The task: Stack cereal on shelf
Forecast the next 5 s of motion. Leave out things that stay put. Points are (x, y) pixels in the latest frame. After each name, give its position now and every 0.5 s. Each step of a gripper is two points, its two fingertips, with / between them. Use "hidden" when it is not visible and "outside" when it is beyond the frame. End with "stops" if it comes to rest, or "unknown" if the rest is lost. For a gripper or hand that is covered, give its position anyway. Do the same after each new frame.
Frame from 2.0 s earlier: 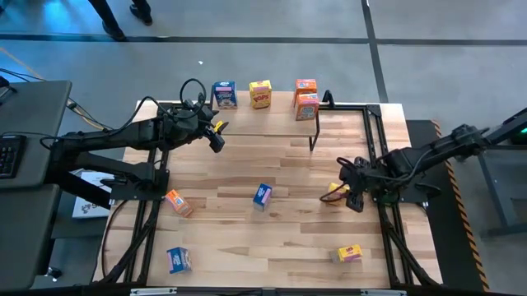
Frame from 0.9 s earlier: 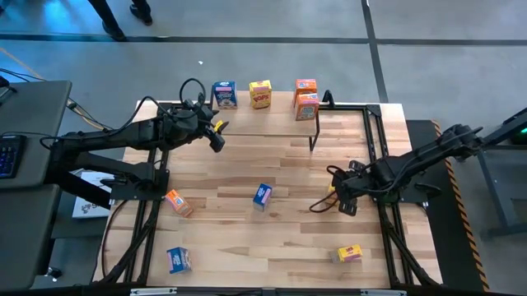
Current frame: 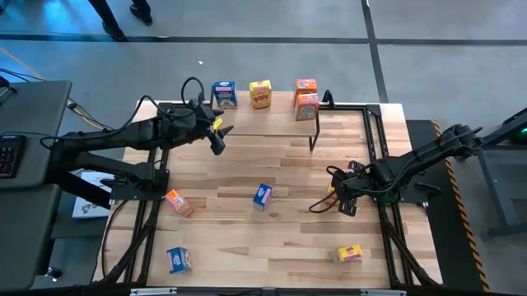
yellow cereal box: (336, 193) (331, 189) (317, 178) (304, 171) (299, 169) (294, 168) (290, 167) stops
robot's left gripper: (224, 112)/(233, 125) (232, 119)/(240, 133) (259, 137)/(264, 152) (277, 149)/(280, 165) (282, 146)/(283, 162) (281, 150)/(283, 166) (284, 155)/(286, 170) (285, 156)/(287, 170) (286, 160)/(286, 170) stops
robot's right gripper: (338, 195)/(340, 187) (334, 194)/(335, 186) (323, 180)/(325, 171) (314, 172)/(314, 164) (308, 165)/(308, 157) (301, 166)/(301, 158) (297, 167)/(297, 159) stops

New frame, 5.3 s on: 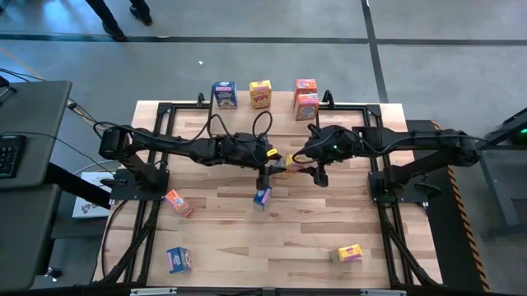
yellow cereal box: (287, 166) (287, 150) (283, 139) (275, 126) (266, 116) (261, 107) stops
robot's left gripper: (285, 160)/(286, 169) (282, 144)/(283, 153) (279, 134)/(281, 143) (268, 120)/(271, 129) (259, 112)/(262, 119) (254, 104)/(257, 111) stops
robot's right gripper: (298, 171)/(298, 155) (308, 162)/(307, 145) (330, 156)/(328, 138) (332, 159)/(331, 141) (331, 157)/(330, 139) (327, 158)/(326, 140) (320, 152)/(321, 135) stops

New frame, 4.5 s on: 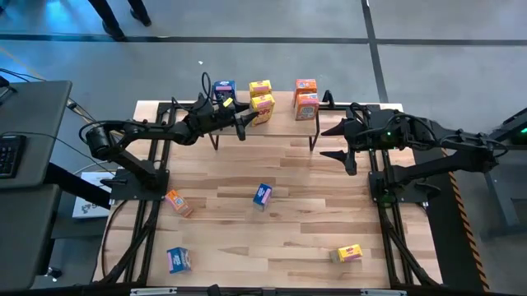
robot's left gripper: (255, 105)/(258, 112) (256, 102)/(260, 109) (257, 105)/(261, 112) (256, 105)/(261, 113) (255, 105)/(261, 114) (251, 106)/(259, 114) (249, 117)/(258, 126) (260, 126)/(266, 137) (259, 122)/(265, 133) (262, 118)/(268, 129) (262, 117)/(268, 127)

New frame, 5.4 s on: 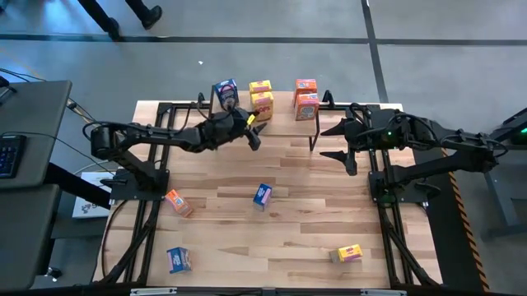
robot's left gripper: (260, 114)/(267, 123) (261, 116)/(268, 126) (261, 129)/(266, 140) (260, 134)/(265, 145) (255, 145)/(262, 152) (263, 168)/(270, 174) (262, 161)/(269, 169) (264, 169)/(272, 178) (262, 173)/(272, 181) (260, 182)/(270, 189) (261, 184)/(270, 192)

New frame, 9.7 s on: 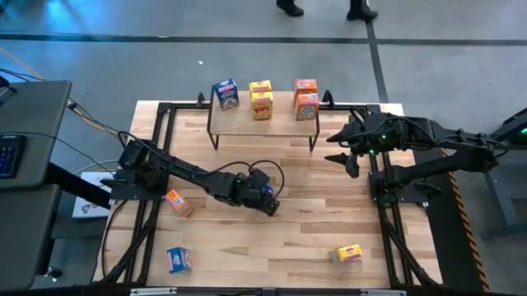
blue cereal box: (264, 197) (265, 198) (265, 198) (261, 190) (257, 177) (246, 156) (232, 127) (225, 111) (225, 106) stops
robot's left gripper: (262, 187)/(273, 196) (263, 189)/(271, 196) (264, 190)/(270, 199) (262, 186)/(267, 196) (256, 169)/(260, 178) (244, 148)/(247, 157) (230, 115)/(233, 124) (223, 103)/(226, 112) (225, 102)/(227, 110) (231, 101)/(232, 110) (229, 99)/(230, 107)

